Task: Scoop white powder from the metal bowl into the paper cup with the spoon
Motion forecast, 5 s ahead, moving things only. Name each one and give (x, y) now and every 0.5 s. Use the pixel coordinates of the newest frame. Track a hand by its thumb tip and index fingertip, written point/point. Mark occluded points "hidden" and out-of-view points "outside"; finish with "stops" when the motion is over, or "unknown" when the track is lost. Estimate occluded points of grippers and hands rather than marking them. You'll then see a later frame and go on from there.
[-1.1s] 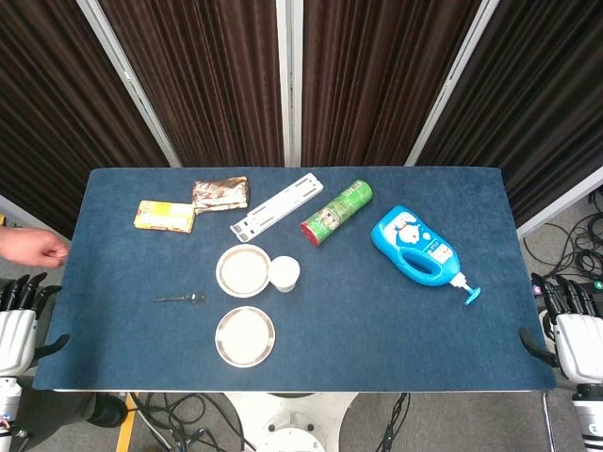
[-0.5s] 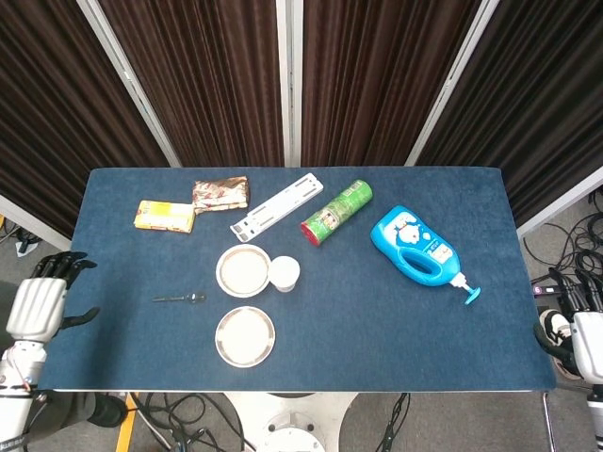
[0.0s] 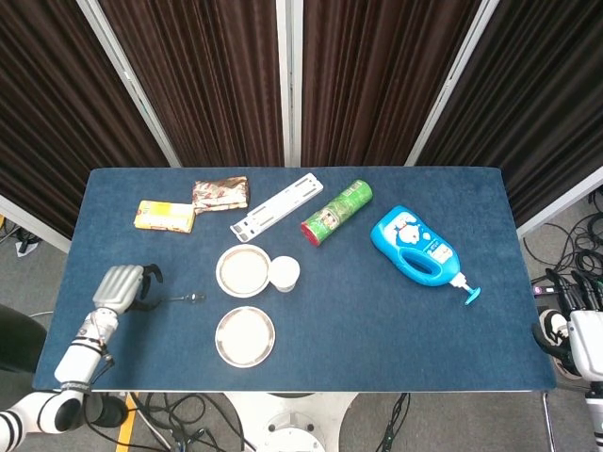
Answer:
metal spoon: (181, 299) (181, 299) (181, 298) (179, 298) (183, 281) (199, 263) (215, 257) (226, 259) (230, 266) stops
left robot hand: (155, 304)/(161, 281) (170, 304)/(171, 290) (172, 303)/(174, 293) (171, 301)/(171, 293) (173, 282)/(174, 274) (187, 264)/(191, 256) (205, 258)/(210, 249) (218, 259)/(222, 249) (222, 264)/(226, 256) (219, 266)/(224, 258) (216, 264)/(220, 256)
right robot hand: (533, 325)/(547, 269) (529, 325)/(542, 270) (529, 324)/(541, 269) (529, 324)/(540, 269) (534, 321)/(545, 266) (539, 318)/(551, 263) (542, 318)/(554, 264) (544, 318)/(557, 267) stops

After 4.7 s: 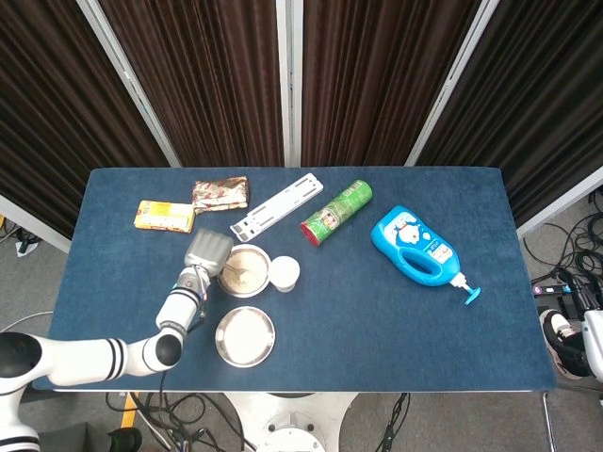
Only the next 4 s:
metal spoon: (231, 268) (227, 263) (232, 249) (253, 253) (269, 258) (272, 261) (253, 279) (224, 320) (236, 329)
left robot hand: (218, 266)/(222, 259) (215, 263)/(218, 254) (225, 250)/(228, 242) (246, 254)/(250, 245) (262, 258)/(271, 246) (265, 260)/(279, 242) (247, 281)/(258, 262) (220, 325)/(228, 311) (229, 337)/(239, 321)

